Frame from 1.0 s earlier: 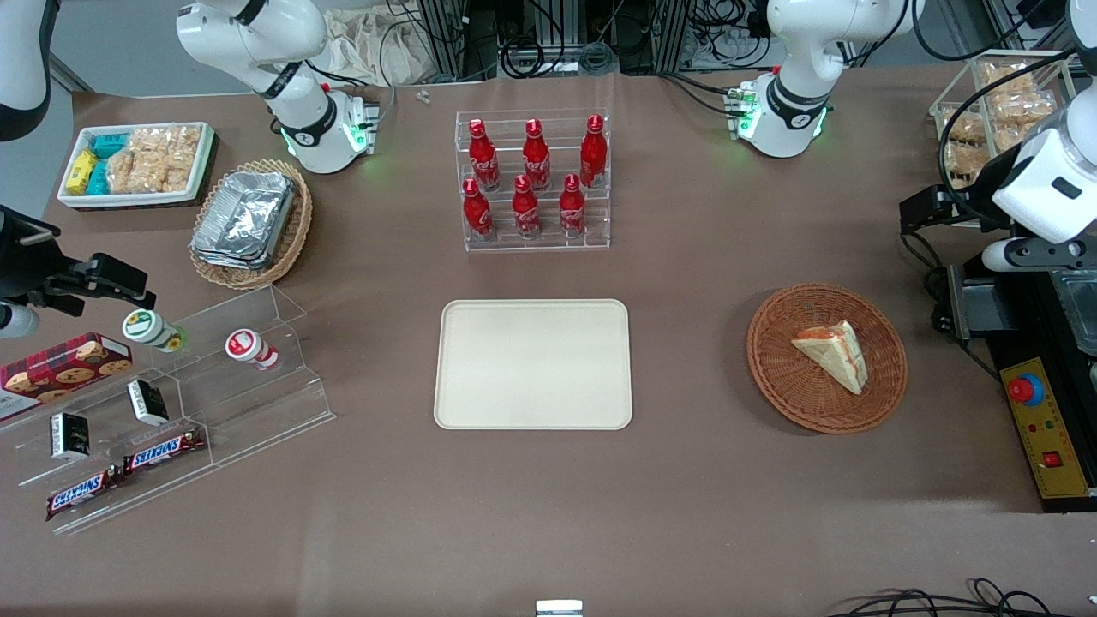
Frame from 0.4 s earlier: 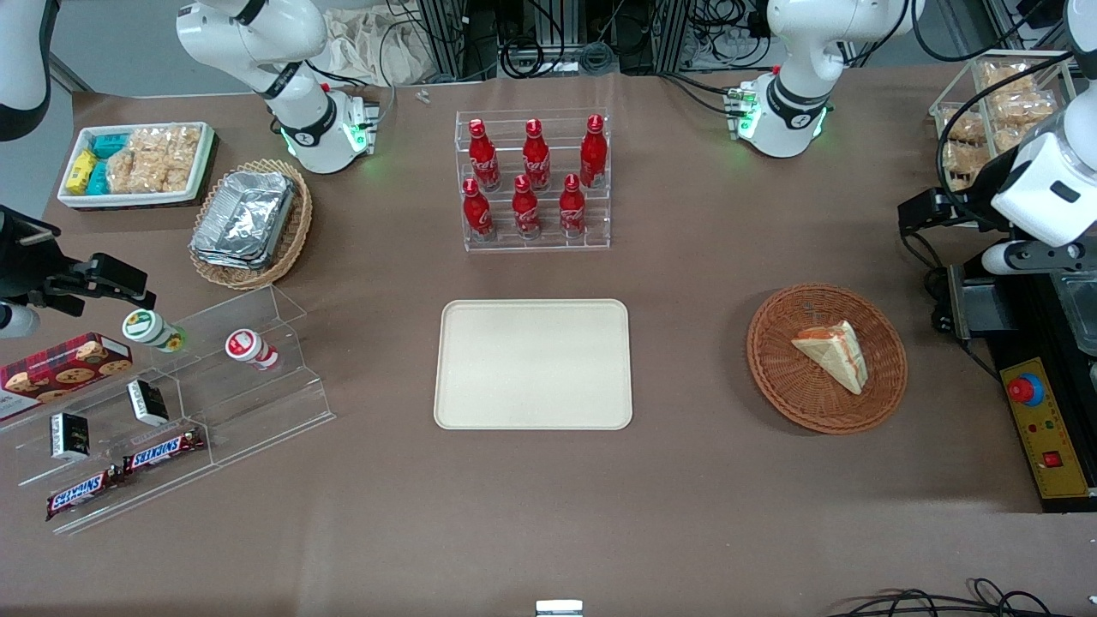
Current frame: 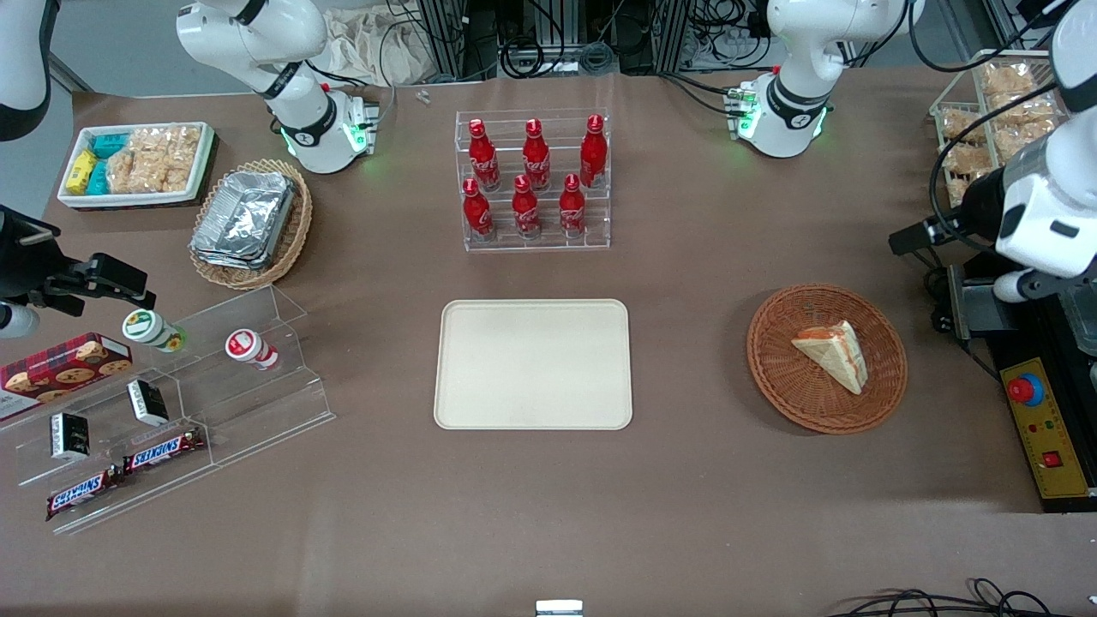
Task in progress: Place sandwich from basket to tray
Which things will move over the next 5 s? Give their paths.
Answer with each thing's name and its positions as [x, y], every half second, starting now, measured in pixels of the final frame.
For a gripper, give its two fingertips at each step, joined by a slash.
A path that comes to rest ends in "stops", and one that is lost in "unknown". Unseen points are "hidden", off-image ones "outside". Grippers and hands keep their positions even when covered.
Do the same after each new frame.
triangular sandwich: [835, 353] [835, 353] [835, 353] [835, 353] [835, 353] [835, 353] [841, 359] [792, 349] [734, 336] [675, 331] [631, 341]
gripper: [896, 255]/[958, 233] [884, 298]/[932, 264] [864, 332]/[899, 295] [843, 353]/[871, 318] [832, 360]/[859, 326] [827, 361]/[852, 330] [838, 358]/[847, 345] [863, 314]/[871, 307] [762, 296]/[772, 292] [663, 315]/[673, 313] [625, 323]/[635, 322]

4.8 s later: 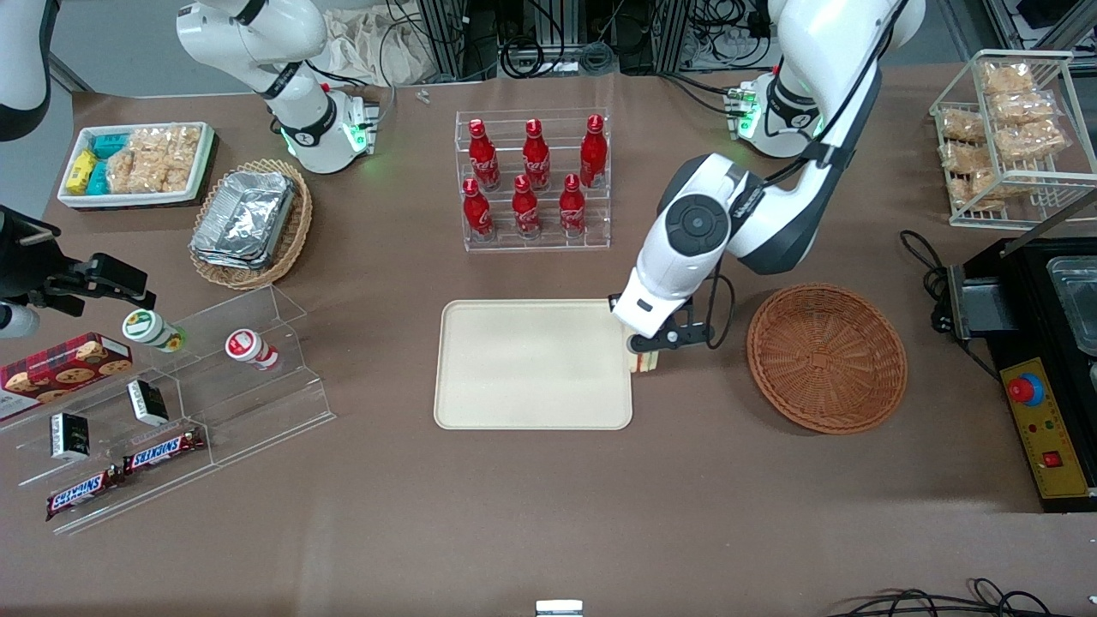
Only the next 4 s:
triangular sandwich: [641, 338] [617, 344] [600, 344] stops
gripper: [636, 319]/[645, 317] [615, 329]/[625, 328] [599, 331]/[608, 330] [603, 337]/[612, 337] [593, 338]/[624, 337] [595, 348]/[644, 345] [677, 329]/[734, 316] [784, 304]/[848, 297] [916, 243]/[986, 243]

